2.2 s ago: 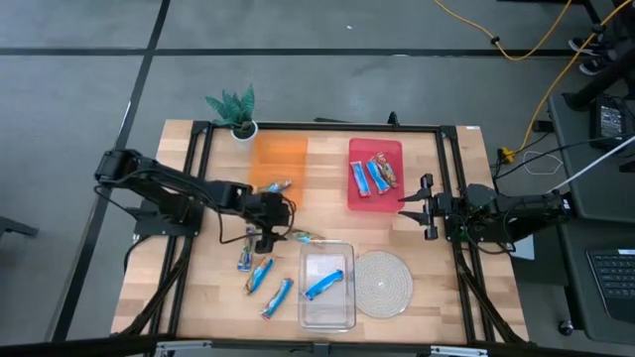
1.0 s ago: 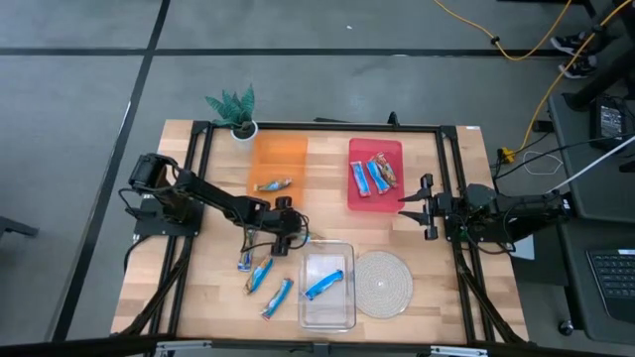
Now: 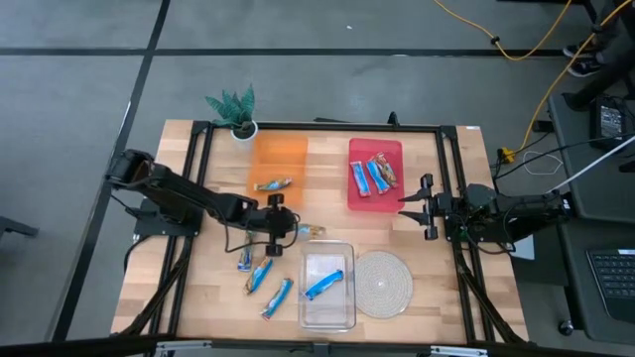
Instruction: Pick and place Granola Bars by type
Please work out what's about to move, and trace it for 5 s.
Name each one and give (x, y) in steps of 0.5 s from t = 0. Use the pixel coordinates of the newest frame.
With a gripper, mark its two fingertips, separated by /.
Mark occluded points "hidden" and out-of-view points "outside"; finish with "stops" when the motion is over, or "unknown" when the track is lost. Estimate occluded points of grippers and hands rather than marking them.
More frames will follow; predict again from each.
blue and gold granola bar: (306, 229) (295, 197) (284, 165) (283, 160) (279, 165) stops
robot's left gripper: (295, 226)/(295, 228) (284, 196)/(284, 197) (274, 167)/(275, 169) (272, 165)/(272, 166) (270, 170)/(271, 171) (270, 169)/(271, 172) (267, 170)/(270, 176) (258, 169)/(263, 176) (249, 174)/(250, 183) (249, 207)/(247, 217) (260, 247)/(258, 257)

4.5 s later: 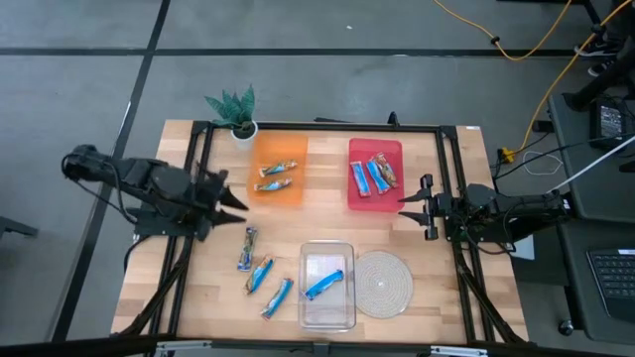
dark blue nut granola bar: (247, 249) (247, 249) (247, 249) (247, 249) (247, 249) (247, 249) hidden hidden hidden hidden (277, 241)
robot's left gripper: (250, 210)/(248, 220) (260, 247)/(259, 258) (255, 242)/(257, 251) (249, 241)/(253, 252) (243, 238)/(252, 254) (246, 237)/(255, 253) (249, 240)/(254, 250) (251, 241)/(252, 244) (261, 236)/(262, 238) (266, 233)/(266, 236) (280, 233)/(280, 236)

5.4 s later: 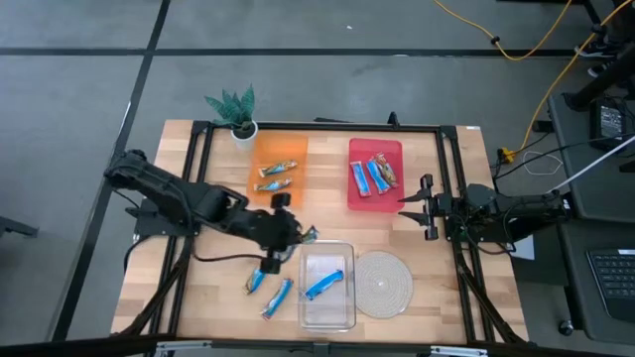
dark blue nut granola bar: (298, 245) (320, 257) (326, 265) stops
robot's left gripper: (303, 236)/(303, 239) (324, 260)/(323, 263) (331, 265)/(330, 267) (332, 263)/(331, 266) (332, 261)/(329, 269) (332, 252)/(329, 262) (303, 232)/(301, 245) (279, 235)/(277, 248) (262, 237)/(262, 248) (260, 248)/(260, 259) (259, 251)/(261, 269)

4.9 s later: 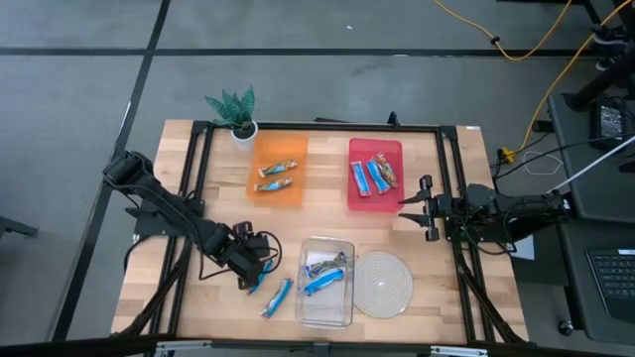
blue and orange granola bar: (259, 275) (258, 273) (258, 272) (260, 272) (267, 271) (276, 266) (289, 241) (293, 199) (290, 154) (285, 133) (282, 137)
robot's left gripper: (260, 249)/(262, 266) (258, 260)/(259, 278) (257, 260)/(258, 272) (257, 266)/(257, 269) (269, 271)/(269, 274) (276, 262)/(276, 265) (289, 238)/(289, 241) (292, 193)/(293, 196) (287, 152)/(288, 154) (279, 132)/(280, 134) (277, 140)/(279, 142)

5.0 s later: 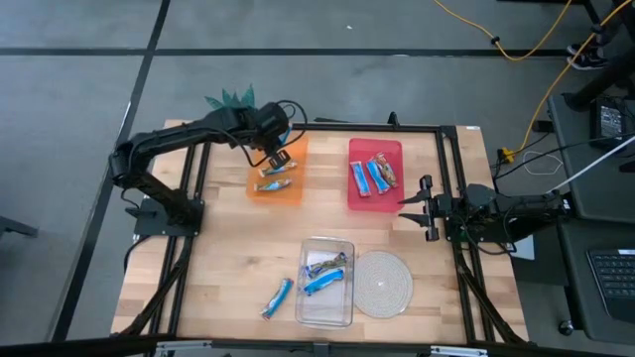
blue and orange granola bar: (282, 137) (277, 145) (272, 152) (270, 158) (271, 164) stops
robot's left gripper: (277, 140)/(279, 142) (274, 146)/(275, 148) (268, 154)/(269, 156) (268, 161)/(269, 163) (268, 158)/(272, 163) (268, 166)/(273, 173) (278, 197)/(279, 206) (280, 233)/(279, 244) (272, 261)/(270, 272) (270, 278)/(269, 290) (275, 296)/(275, 307)

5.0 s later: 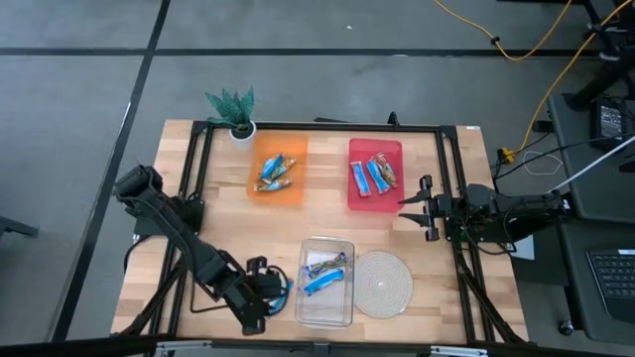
light blue granola bar: (277, 298) (277, 298) hidden hidden hidden hidden hidden (282, 232) (298, 201) (321, 183) (351, 174)
robot's left gripper: (275, 296)/(275, 307) (276, 303)/(276, 314) (279, 292)/(280, 308) (276, 288)/(277, 305) (275, 290)/(275, 295) (269, 273)/(269, 276) (271, 258)/(272, 261) (280, 236)/(280, 239) (296, 205)/(296, 208) (316, 190)/(317, 192) (349, 186)/(349, 188)

